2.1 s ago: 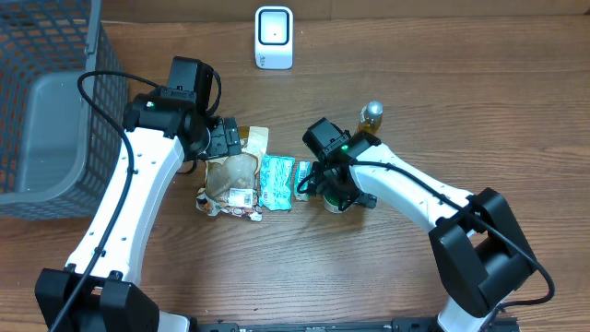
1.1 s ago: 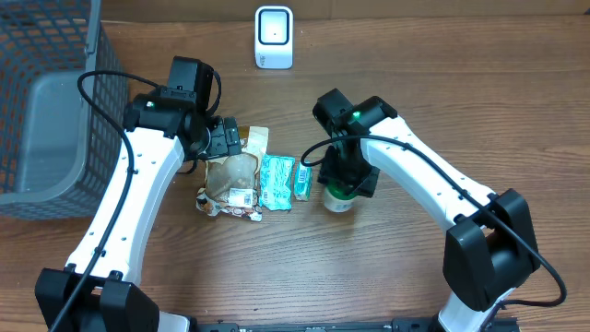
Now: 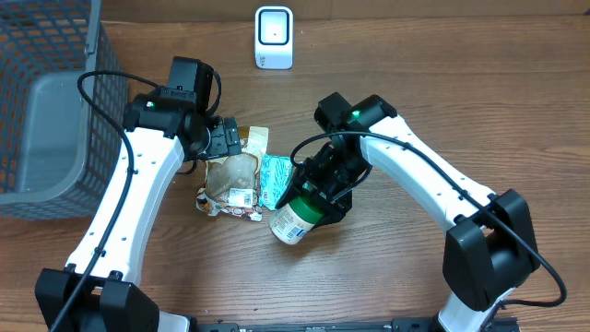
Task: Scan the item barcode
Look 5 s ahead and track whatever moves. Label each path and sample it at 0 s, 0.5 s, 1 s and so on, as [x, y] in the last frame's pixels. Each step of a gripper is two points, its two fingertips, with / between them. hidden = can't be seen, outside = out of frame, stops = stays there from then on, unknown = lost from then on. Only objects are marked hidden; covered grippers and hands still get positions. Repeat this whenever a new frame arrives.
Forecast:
white jar with green lid: [296, 219] [292, 220] [291, 220] [290, 219] [290, 218] [289, 217] [280, 189] [256, 129] [243, 64] [254, 16] [266, 11]
robot's left gripper: [181, 154]/[229, 144] [181, 154]/[229, 144] [182, 152]/[229, 142] [144, 149]/[187, 129] stops
robot's right gripper: [282, 210]/[307, 226] [279, 210]/[303, 227] [278, 210]/[302, 228] [276, 207]/[300, 224] [276, 207]/[300, 224] [277, 207]/[300, 225] [269, 181]/[291, 196] [247, 123]/[262, 135] [229, 60]/[240, 54] [257, 1]/outside [260, 6]/[285, 3]

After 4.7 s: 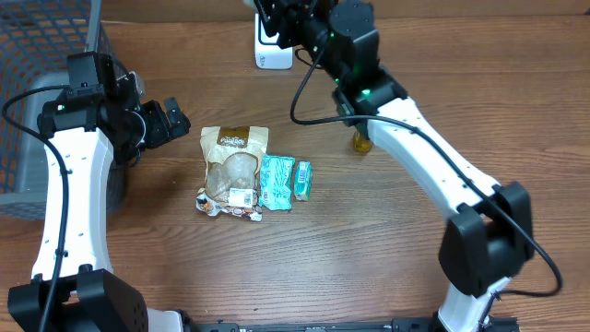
white jar with green lid: [263, 1] [268, 18] hidden hidden [267, 13] hidden [459, 85] [443, 130] stops
robot's right gripper: outside [259, 16]/[283, 13] outside [259, 3]/[282, 0] [262, 14]/[285, 11] outside [452, 76]/[478, 86] [436, 121]/[459, 131] [430, 118]/[469, 134] [434, 80]/[478, 97] [375, 92]/[418, 95]

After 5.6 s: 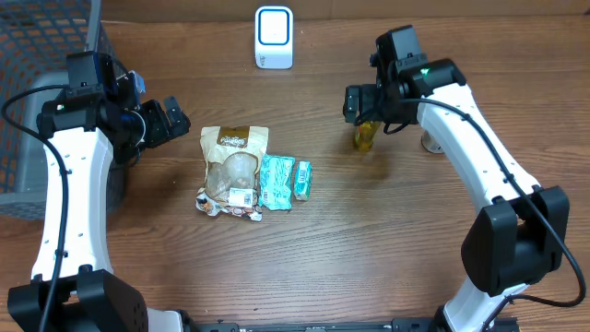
yellow bottle with silver cap: [368, 127] [368, 127] [368, 127] [368, 127] [368, 127] [368, 127] [367, 127] [353, 128] [331, 143] [314, 165] [307, 179]
robot's right gripper: [348, 111]/[391, 112] [356, 115]/[390, 116] [357, 115]/[389, 115] [354, 115]/[385, 116] [356, 117]/[385, 117] [357, 118]/[382, 119] [361, 116]/[378, 116] [360, 111]/[372, 115] [344, 118]/[349, 123] [326, 151]/[330, 154] [318, 158]/[323, 160]

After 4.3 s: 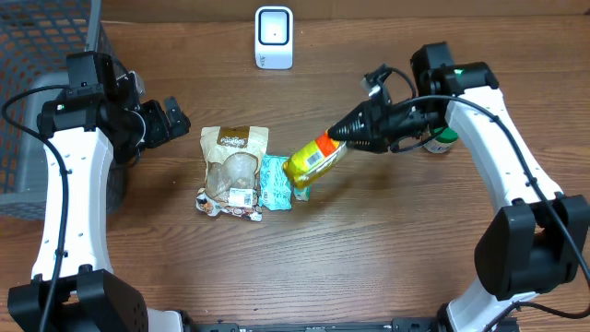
yellow bottle with silver cap: [318, 158] [309, 175] [307, 179] [308, 180] [294, 189] [306, 131] [328, 103] hidden hidden hidden [266, 8]
robot's right gripper: [332, 136]/[337, 141] [319, 158]/[323, 160] [319, 159]/[323, 160] [318, 160]/[322, 162] [295, 170]/[306, 169] [303, 105]/[318, 103] [330, 86]/[346, 83] [318, 74]/[329, 72] [287, 51]/[297, 46] [271, 25]/[277, 17] [258, 14]/[262, 6]

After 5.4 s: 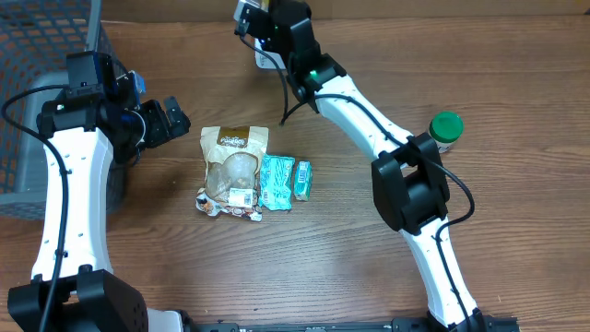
yellow bottle with silver cap: [265, 5] hidden hidden [287, 14] [278, 34] [305, 62] [359, 88] [403, 108] stops
robot's right gripper: [273, 9]/[276, 0] [269, 17]/[272, 8] [269, 18]/[273, 10] [297, 2]/outside [276, 38]/[284, 35] [290, 46]/[298, 43] [380, 81]/[390, 80] [405, 90]/[414, 90] [391, 97]/[433, 97] [411, 57]/[460, 60] [522, 66]/[575, 87]

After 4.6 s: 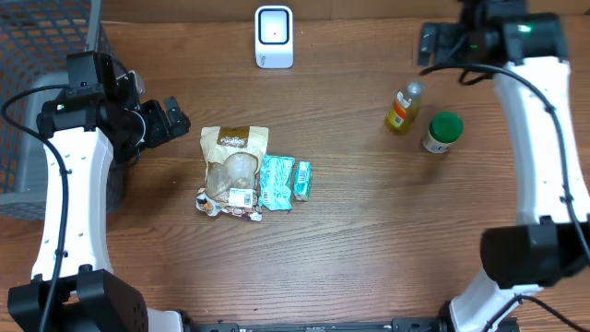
small teal tissue pack: [302, 181] [302, 181] [302, 181] [302, 181] [302, 181] [306, 182] [314, 185] [323, 187] [333, 190] [342, 193] [342, 193]
robot's left gripper: [146, 144]/[187, 124] [146, 144]/[186, 124] [146, 144]/[186, 124] [162, 130]/[190, 113] [256, 155]/[256, 155] [288, 168]/[289, 168] [291, 175]/[293, 175] [313, 180]/[313, 180] [327, 185]/[330, 185] [329, 187]/[335, 188] [323, 186]/[334, 186]
robot's right gripper: [427, 48]/[479, 53] [537, 70]/[588, 93] [551, 73]/outside stops

